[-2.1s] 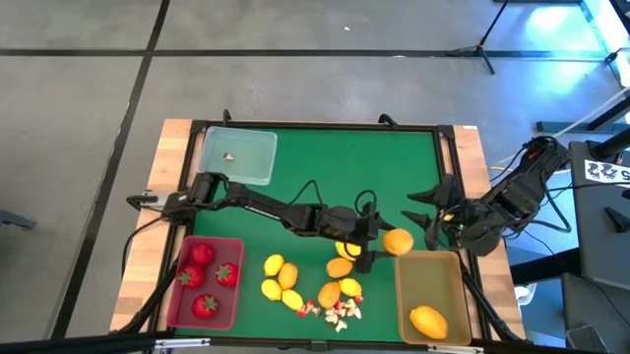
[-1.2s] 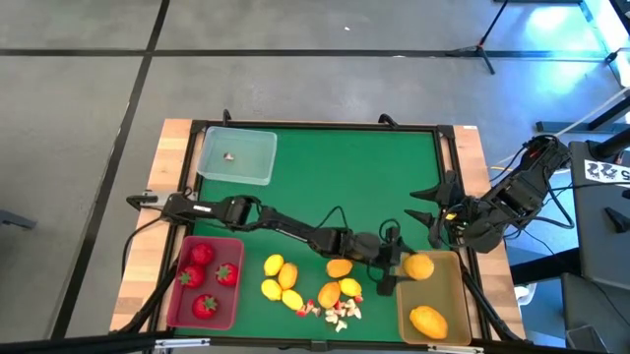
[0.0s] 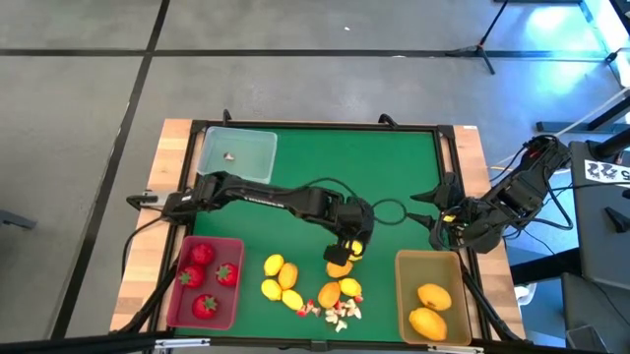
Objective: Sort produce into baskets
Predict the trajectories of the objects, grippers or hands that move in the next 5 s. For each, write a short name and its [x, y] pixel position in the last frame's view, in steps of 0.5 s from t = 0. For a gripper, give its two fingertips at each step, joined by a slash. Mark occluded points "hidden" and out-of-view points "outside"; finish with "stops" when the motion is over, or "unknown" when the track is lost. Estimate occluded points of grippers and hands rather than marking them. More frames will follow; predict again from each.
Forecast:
orange-yellow mango: [434, 297] [439, 289] [441, 285] stops
large yellow lemon: [348, 250] [349, 250] [351, 248] [352, 244] [366, 240] [390, 243] [409, 245] [423, 251] [424, 261] [420, 265] [415, 270]
robot's left gripper: [361, 227]/[352, 252] [355, 238]/[346, 260] [353, 239]/[346, 260] [359, 237]/[354, 254] [375, 229]/[372, 247] [400, 234]/[397, 254] [416, 235]/[414, 255] [431, 246]/[428, 266] [431, 250]/[428, 272] [430, 245]/[429, 269] [423, 248]/[417, 273]

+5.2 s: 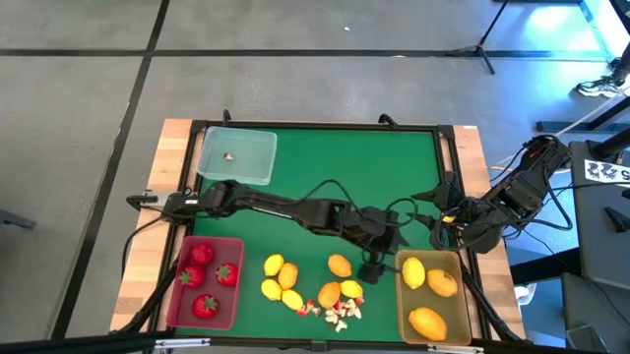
small yellow lemon: [274, 265] [274, 265] [274, 265] [274, 265] [274, 265] [274, 265] [274, 265] [274, 265] [274, 265] [278, 261] [297, 242]
robot's left gripper: [406, 246]/[398, 271] [331, 241]/[319, 264] [261, 193]/[261, 219] [257, 217]/[260, 236] [263, 223]/[270, 238] [258, 241]/[264, 255] [262, 248]/[269, 262] [270, 253]/[277, 268] [268, 255]/[275, 270] [269, 255]/[275, 267] [282, 240]/[287, 252]

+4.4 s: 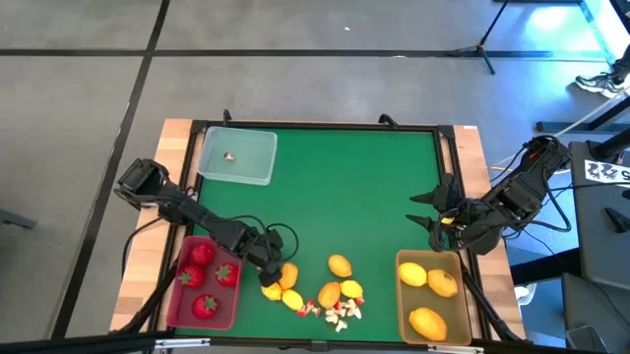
small yellow lemon: [274, 265] [293, 246] [314, 233] [345, 243] [375, 253] [400, 261] [403, 261] [407, 261] [416, 263] [424, 265] [426, 265]
robot's left gripper: [268, 256]/[275, 268] [275, 244]/[281, 256] [323, 224]/[327, 237] [360, 234]/[362, 249] [392, 250]/[393, 265] [411, 259]/[408, 276] [420, 262]/[415, 279] [423, 257]/[418, 282] [370, 256]/[360, 275] [341, 265]/[326, 280] [349, 260]/[334, 275]

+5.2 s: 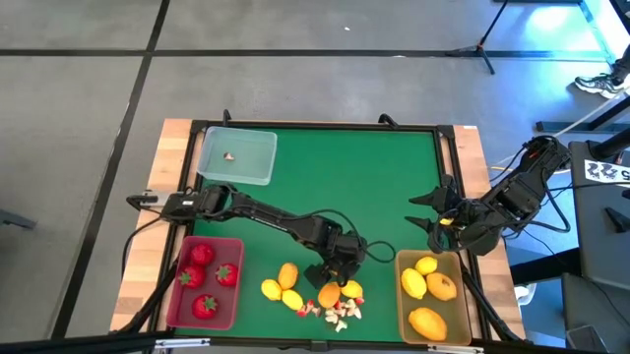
orange oval fruit: [340, 265] [340, 266] [340, 267] [341, 265] hidden [373, 258] [396, 272] [403, 276] [413, 275] [418, 274] [414, 270]
robot's left gripper: [349, 262]/[334, 277] [347, 263]/[333, 277] [344, 262]/[331, 276] [345, 260]/[335, 271] [349, 251]/[339, 263] [382, 254]/[373, 269] [406, 269]/[399, 287] [415, 270]/[409, 288] [423, 267]/[419, 287] [430, 268]/[426, 287] [428, 265]/[424, 285]
robot's right gripper: [405, 217]/[410, 202] [405, 217]/[410, 202] [405, 218]/[410, 202] [405, 217]/[410, 202] [405, 217]/[410, 202] [405, 217]/[410, 202] [405, 205]/[411, 189] [422, 170]/[431, 156] [430, 162]/[438, 149] [429, 163]/[438, 150] [427, 167]/[436, 154]

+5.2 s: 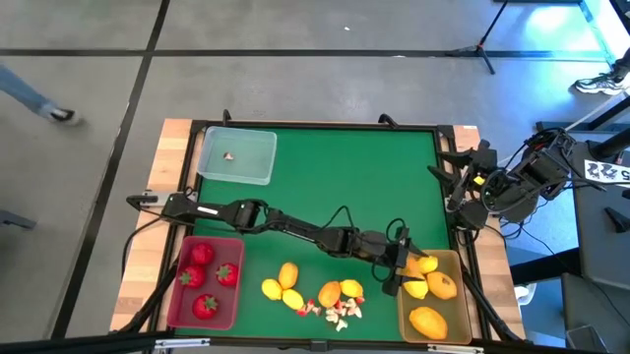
small yellow lemon: [427, 265] [440, 263] stops
orange oval fruit: [287, 275] [287, 275] [287, 275] [287, 275] [287, 275] [288, 275] [289, 275] [289, 275] [299, 265] [312, 252] [350, 243]
robot's left gripper: [429, 259]/[424, 281] [416, 258]/[406, 280] [351, 222]/[339, 248] [289, 245]/[279, 270] [292, 268]/[286, 292] [278, 251]/[291, 267] [279, 263]/[293, 277] [281, 271]/[295, 284] [288, 262]/[298, 274] [308, 249]/[317, 262] [350, 237]/[355, 252]
robot's right gripper: [427, 168]/[435, 154] [426, 171]/[434, 157] [425, 174]/[433, 160] [425, 175]/[432, 161] [423, 178]/[430, 164] [421, 181]/[428, 167] stops

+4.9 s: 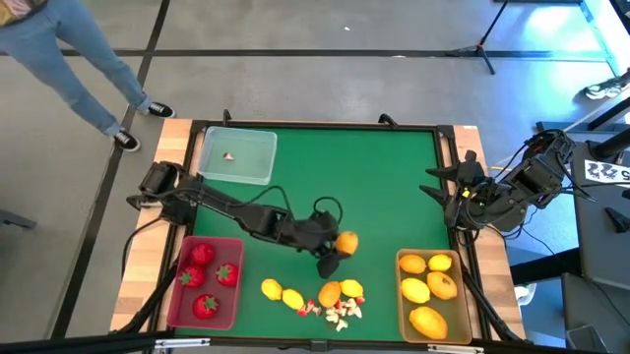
orange oval fruit: [345, 244] [367, 240] [397, 251] [417, 264] [420, 270] [418, 265] [413, 268] [409, 277] stops
robot's left gripper: [345, 241]/[350, 256] [367, 234]/[371, 249] [398, 246]/[401, 264] [419, 258]/[420, 277] [424, 264]/[422, 283] [420, 259]/[419, 277] [418, 255]/[416, 278] [419, 257]/[416, 281] [374, 255]/[364, 279] [294, 254]/[285, 280] [259, 271]/[253, 296]

